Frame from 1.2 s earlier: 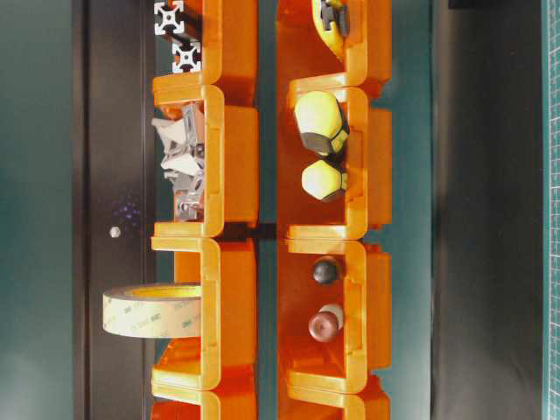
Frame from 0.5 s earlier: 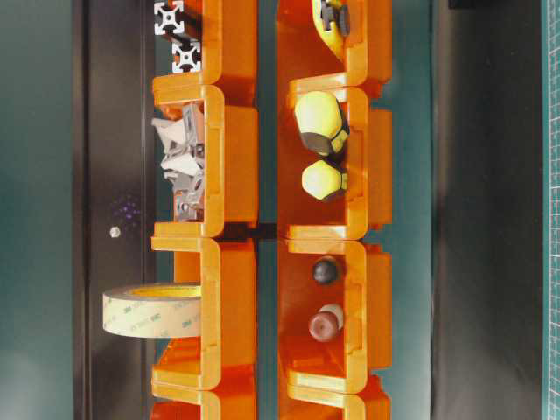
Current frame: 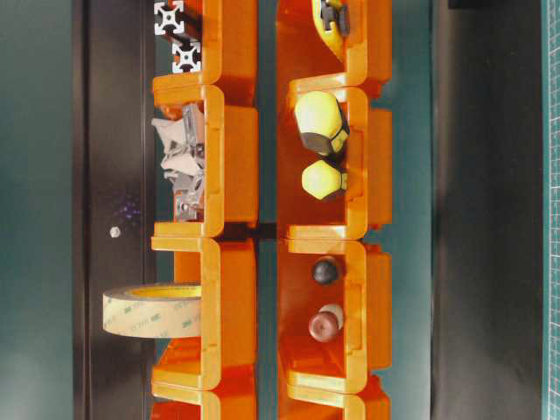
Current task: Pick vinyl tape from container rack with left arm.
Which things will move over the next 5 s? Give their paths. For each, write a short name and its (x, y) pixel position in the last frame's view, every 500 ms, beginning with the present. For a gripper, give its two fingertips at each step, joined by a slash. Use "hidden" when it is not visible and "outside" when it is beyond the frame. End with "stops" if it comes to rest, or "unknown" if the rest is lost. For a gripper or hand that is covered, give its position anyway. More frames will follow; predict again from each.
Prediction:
red vinyl tape roll: (187, 417) (187, 417) (187, 417) (187, 417) (165, 414) hidden (157, 338) (321, 280) (460, 252) hidden hidden
black robot gripper: outside outside outside outside outside outside (157, 376)/(140, 337) (334, 312)/(302, 280) (486, 276)/(444, 253) (523, 284)/(472, 257) (521, 291)/(460, 252)

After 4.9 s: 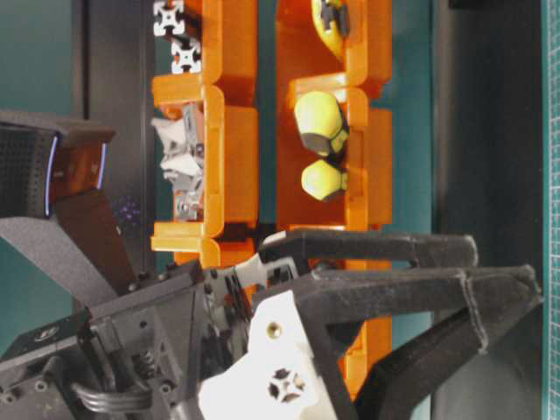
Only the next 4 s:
black robot gripper: (541, 289)/(476, 251) (448, 299)/(401, 254) outside outside outside outside outside outside outside

